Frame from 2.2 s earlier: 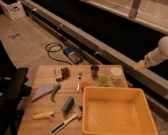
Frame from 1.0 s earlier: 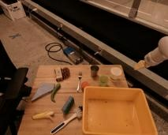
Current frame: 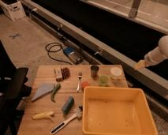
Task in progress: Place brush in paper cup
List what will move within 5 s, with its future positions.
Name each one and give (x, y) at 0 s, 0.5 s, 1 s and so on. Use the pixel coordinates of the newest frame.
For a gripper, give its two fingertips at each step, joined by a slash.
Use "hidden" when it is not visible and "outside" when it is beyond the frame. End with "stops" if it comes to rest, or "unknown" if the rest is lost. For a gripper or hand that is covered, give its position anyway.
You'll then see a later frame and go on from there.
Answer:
robot's right gripper: (134, 69)/(146, 66) (123, 70)/(132, 63) (111, 77)/(115, 66) (110, 78)/(114, 66) (99, 81)/(100, 68) (86, 93)/(83, 78) (85, 107)/(79, 92) (84, 105)/(78, 91) (77, 108)/(70, 95) (76, 115)/(69, 102) (76, 117)/(70, 103)

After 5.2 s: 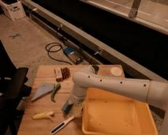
white dish brush with black grip: (67, 121) (67, 121) (67, 121) (68, 121) (68, 121) (67, 121) (66, 118) (66, 108) (67, 95) (69, 83) (76, 79)
robot's right gripper: (76, 117)/(69, 104) (75, 120)/(69, 107) (74, 123)/(68, 111) (75, 124)/(70, 110) (75, 122)/(71, 112) (72, 117)/(71, 116) (72, 116)/(71, 115) (68, 108)/(67, 107) (67, 94)/(66, 93) (79, 81)/(79, 80) (85, 80)/(84, 79)

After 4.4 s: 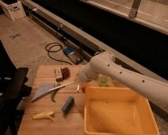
white dish brush with black grip: (67, 84) (74, 80) (81, 75) (91, 70) (99, 67) (102, 66) (104, 67) (106, 68) stops
robot's right gripper: (75, 83)/(75, 82) (84, 80)/(84, 79) (87, 78)/(87, 77) (98, 69)/(98, 68) (107, 67)/(107, 66) (107, 67)/(107, 66) (110, 69)/(110, 68) (111, 69)/(111, 68) (111, 69)/(111, 68) (109, 73)/(110, 65) (109, 76)/(110, 62)

